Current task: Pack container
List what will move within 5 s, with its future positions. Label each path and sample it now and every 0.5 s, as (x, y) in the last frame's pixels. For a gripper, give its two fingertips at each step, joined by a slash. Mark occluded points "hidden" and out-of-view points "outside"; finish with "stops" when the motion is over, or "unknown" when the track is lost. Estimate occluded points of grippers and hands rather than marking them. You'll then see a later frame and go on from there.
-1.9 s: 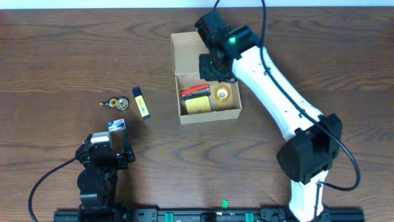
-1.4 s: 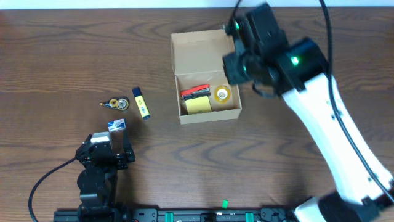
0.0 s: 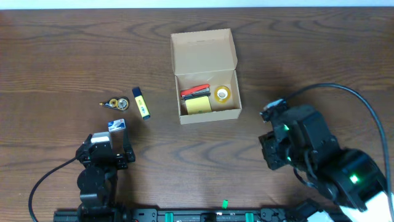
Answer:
robot's left gripper: (92, 136)/(124, 132) (92, 136)/(124, 132) (92, 136)/(124, 132) (93, 136)/(125, 132) (94, 127)/(123, 121) (93, 108)/(122, 99) (93, 86)/(119, 72) (99, 93)/(118, 71) (92, 94)/(109, 69) (99, 97)/(115, 72) (99, 94)/(115, 69)
robot's right gripper: (260, 139)/(266, 136) (253, 154)/(286, 139) stops

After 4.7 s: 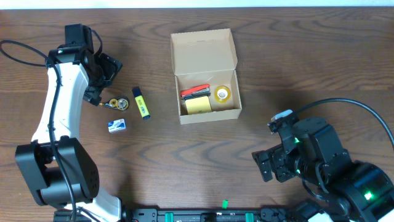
robot's left gripper: (99, 95)/(115, 71) (96, 102)/(111, 76) (99, 108)/(108, 80) (109, 112)/(113, 86) (112, 112)/(114, 87) (113, 113)/(115, 90) (111, 113)/(113, 91) (112, 114)/(112, 94) (112, 114)/(112, 97) (112, 112)/(112, 99) (112, 109)/(112, 101)

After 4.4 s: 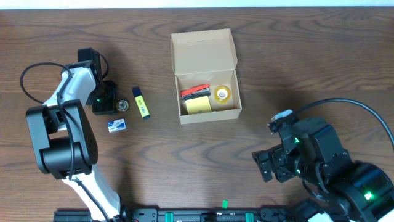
correction tape dispenser: (116, 105) (116, 105) (112, 98) (114, 91) (134, 86) (154, 81) (175, 77) (200, 75) (209, 84) (209, 89) (208, 90)
robot's left gripper: (112, 112)/(113, 98) (112, 110)/(112, 100) (113, 114)/(113, 106) (106, 94)/(106, 85) (130, 81)/(131, 73) (160, 87)/(162, 79) (166, 77)/(167, 68) (191, 75)/(192, 65) (206, 88)/(206, 79) (207, 95)/(208, 87) (203, 94)/(204, 85)

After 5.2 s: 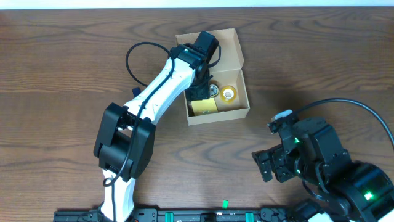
yellow tape roll: (228, 94) (228, 94) (227, 95) (226, 96) (225, 97) (224, 98) stops
correction tape dispenser: (207, 90) (204, 102) (203, 103) (202, 103) (200, 103) stops
robot's left gripper: (203, 95)/(204, 84) (203, 96)/(203, 83) (200, 86)/(200, 85) (192, 95)/(192, 94) (186, 96)/(186, 96) (182, 96)/(182, 95) (168, 81)/(168, 80) (156, 79)/(156, 79) (122, 75)/(122, 75) (86, 71)/(86, 71) (96, 87)/(97, 87)

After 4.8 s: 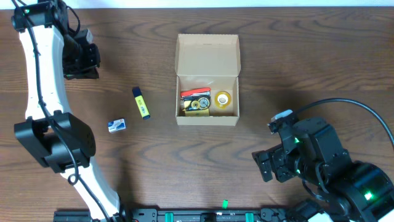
robot's left gripper: (96, 76)/(97, 76) (94, 104)/(95, 104) (92, 127)/(114, 123) (94, 124)/(120, 120) (104, 120)/(130, 119) (100, 123)/(126, 120) (105, 127)/(128, 124) (107, 131)/(128, 127) (108, 130)/(125, 125) (110, 129)/(123, 125) (107, 106)/(120, 101)

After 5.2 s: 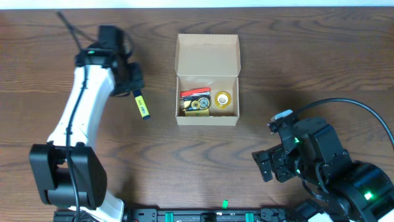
robot's left gripper: (124, 86)/(137, 83) (175, 83)/(188, 82) (197, 84)/(210, 84) (216, 96)/(229, 98) (220, 102)/(233, 104) (223, 105)/(236, 107) (222, 105)/(237, 107) (222, 105)/(238, 107) (217, 102)/(233, 103) (187, 69)/(204, 67) (160, 77)/(176, 73)

